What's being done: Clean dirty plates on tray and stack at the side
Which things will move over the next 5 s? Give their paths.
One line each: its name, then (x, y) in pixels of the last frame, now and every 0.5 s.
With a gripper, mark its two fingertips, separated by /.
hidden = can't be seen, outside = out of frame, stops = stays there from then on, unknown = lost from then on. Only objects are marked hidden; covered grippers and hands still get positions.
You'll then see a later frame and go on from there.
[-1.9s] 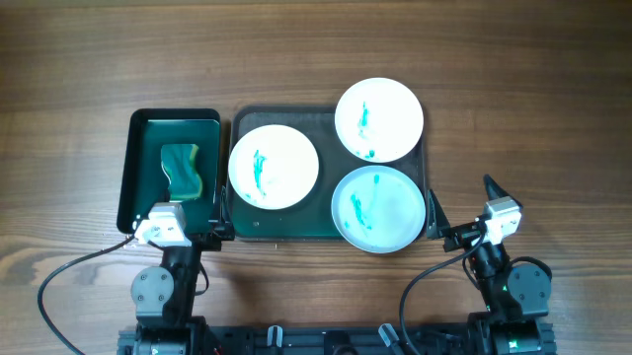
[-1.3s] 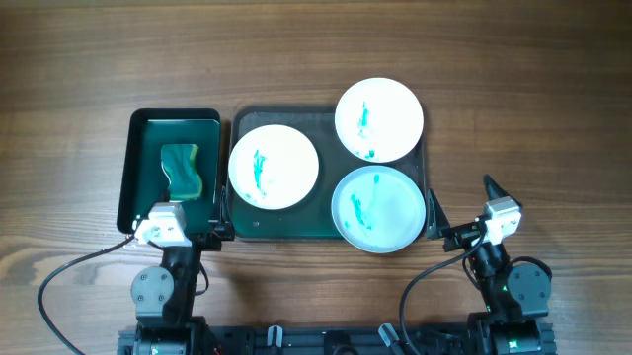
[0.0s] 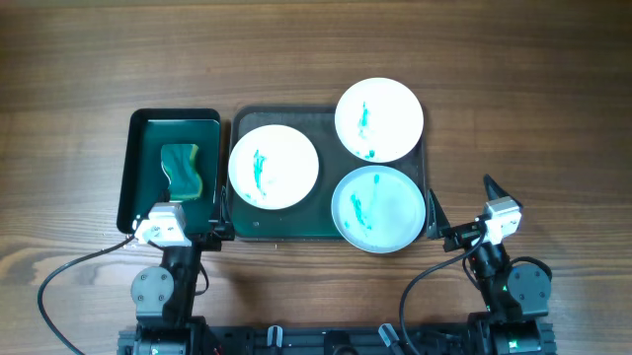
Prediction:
green and yellow sponge: (182, 172) (182, 172) (182, 172) (182, 172) (182, 172) (182, 172) (182, 173) (182, 176) (182, 179) (243, 152) (275, 171)
robot's left gripper: (168, 190)/(219, 189) (168, 190)/(219, 189) (168, 190)/(219, 189) (162, 183)/(213, 181) (148, 156)/(204, 142) (165, 147)/(217, 131) (140, 155)/(191, 132) (147, 172)/(185, 155) (181, 173)/(182, 173) (237, 137)/(237, 137) (280, 165)/(280, 165)
robot's right gripper: (431, 190)/(484, 177) (431, 190)/(483, 177) (431, 190)/(484, 177) (432, 188)/(482, 174) (429, 162)/(476, 153) (341, 139)/(366, 139) (313, 166)/(318, 166) (312, 166)/(313, 166) (312, 165)/(312, 165) (316, 167)/(317, 167) (320, 166)/(321, 166)

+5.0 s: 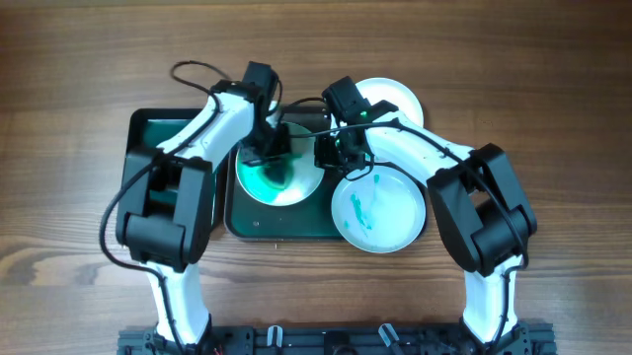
green and yellow sponge: (275, 171) (283, 170) (291, 169) (299, 168) (303, 164) (273, 157) (249, 146) (242, 132) stops
white plate: (280, 164) (279, 163) (278, 163) (278, 163) (278, 161) (280, 160) (296, 140) (321, 106) (324, 106) (379, 102) (493, 159)
robot's left gripper: (280, 165)/(280, 165) (258, 166)/(258, 165) (258, 150)/(258, 150) (301, 156)/(301, 156) (279, 179)/(279, 179) (265, 147)/(265, 147) (237, 120)/(237, 120) stops
robot's right gripper: (320, 166)/(321, 166) (320, 165)/(320, 165) (319, 165)/(320, 165) (318, 166)/(319, 166) (319, 166)/(319, 166) (320, 165)/(320, 165) (365, 141)/(365, 141) (357, 123)/(357, 123) (358, 119)/(359, 119) (426, 109)/(427, 109) (530, 185)/(530, 186)

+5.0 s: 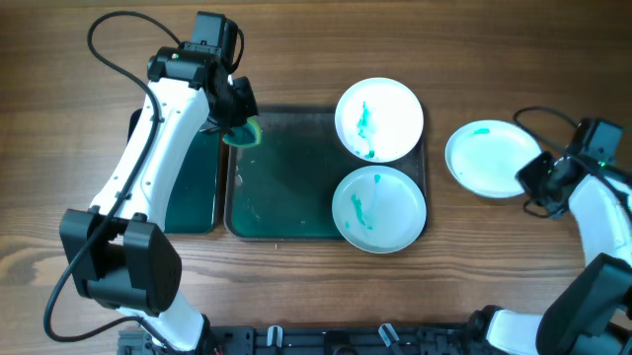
green and yellow sponge: (242, 132) (242, 132) (242, 133) (241, 134) (242, 134) (244, 139) (273, 170) (301, 162) (294, 178) (304, 176) (285, 174)
pale blue plate: (378, 209) (378, 209) (375, 212) (306, 184) (298, 176) (293, 168) (292, 164) (291, 162) (287, 172) (293, 162) (289, 164)
robot's left gripper: (238, 118)/(238, 118) (238, 118)/(238, 118) (238, 118)/(238, 118) (238, 119)/(238, 119) (238, 119)/(238, 119) (238, 120)/(238, 119) (273, 157)/(273, 157) (325, 164)/(326, 164) (270, 159)/(270, 159) (306, 176)/(306, 176) (287, 166)/(287, 166)
robot's right gripper: (530, 185)/(530, 186) (445, 187)/(455, 193) (417, 223)/(417, 223) (348, 198)/(348, 198) (340, 164)/(350, 164) (329, 169)/(330, 169) (333, 174)/(333, 174) (331, 172)/(331, 173) (324, 175)/(324, 175) (333, 169)/(333, 169) (329, 173)/(330, 173)

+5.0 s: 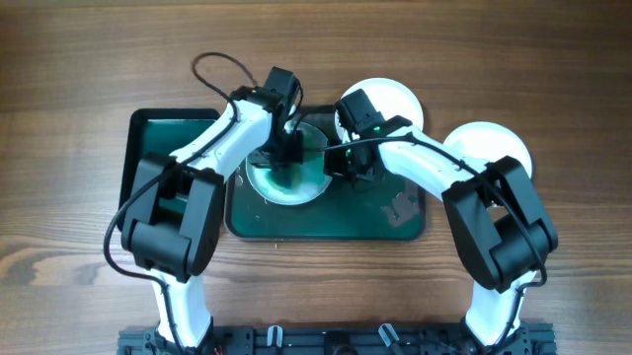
green and yellow sponge: (285, 174) (305, 148) (296, 163) (247, 125) stops
pale blue plate: (289, 164) (290, 163) (287, 169) (303, 170) (336, 139) (321, 146) (311, 163) (377, 158) (455, 161) (486, 163) (486, 163)
robot's left gripper: (287, 166)/(287, 166) (291, 138)/(291, 138) (278, 185)/(278, 185) (243, 110)/(243, 110) stops
robot's right gripper: (329, 173)/(330, 173) (331, 171)/(331, 171) (328, 175)/(329, 175) (346, 163)/(346, 163) (368, 140)/(368, 140) (348, 138)/(348, 138) (324, 171)/(325, 171) (467, 150)/(467, 150) (529, 175)/(543, 186) (412, 127)/(424, 133) (405, 146)/(412, 150)

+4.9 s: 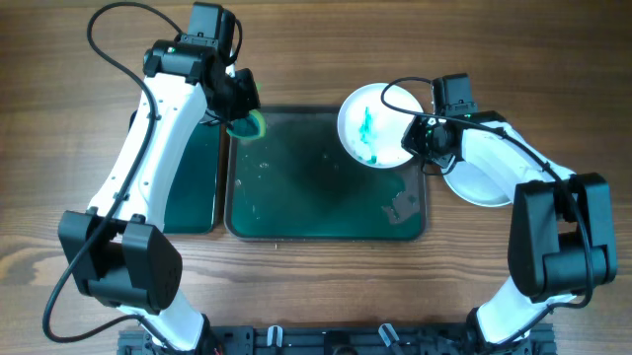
green and yellow sponge: (247, 125) (247, 125) (247, 125) (247, 125) (247, 125) (247, 125) (247, 125) (255, 132) (285, 158) (322, 166) (332, 173)
white plate: (381, 125) (380, 130) (372, 131) (364, 132) (355, 154) (346, 174) (338, 170) (322, 160) stops
robot's left gripper: (243, 109)/(243, 109) (243, 109)/(243, 109) (243, 109)/(243, 109) (243, 109)/(243, 108) (243, 109)/(243, 109) (243, 110)/(243, 109) (243, 110)/(243, 110) (243, 113)/(244, 113) (297, 148)/(297, 148) (345, 172)/(345, 172) (303, 135)/(303, 135)
robot's right gripper: (409, 145)/(413, 147) (409, 150)/(418, 155) (410, 167)/(411, 167) (400, 146)/(409, 148) (393, 168)/(396, 169) (387, 155)/(398, 153) (378, 161)/(378, 161) (363, 170)/(363, 170) stops

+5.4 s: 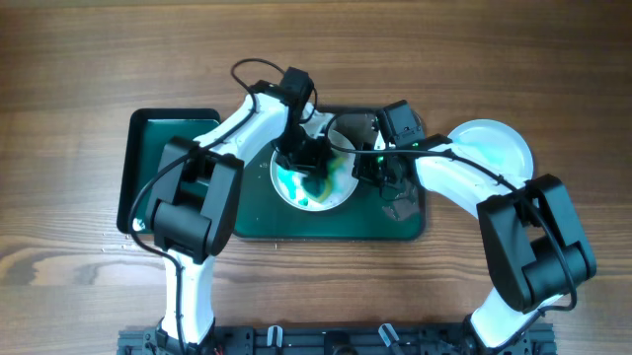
green and yellow sponge: (320, 180) (305, 151) (312, 164) (313, 160) (272, 153) (269, 142) (269, 138) (269, 136) stops
white plate: (315, 169) (318, 154) (313, 163) (315, 161) (324, 156) (345, 145) (363, 121) (351, 131) (332, 151) (313, 172) (313, 172)
robot's left gripper: (325, 176)/(325, 176) (298, 136)/(298, 136) (322, 185)/(322, 185) (332, 151)/(332, 151) (265, 139)/(265, 139) (267, 125)/(267, 125) (268, 123)/(269, 123) (268, 123)/(269, 123) (269, 122)/(269, 122) (270, 118)/(270, 118) (274, 119)/(274, 119)
robot's right gripper: (356, 173)/(356, 173) (359, 168)/(359, 168) (355, 172)/(355, 172) (356, 170)/(356, 170) (362, 174)/(362, 174) (392, 150)/(392, 150) (396, 125)/(396, 125) (400, 138)/(401, 138) (345, 178)/(357, 182) (344, 140)/(352, 137) (345, 152)/(345, 152)

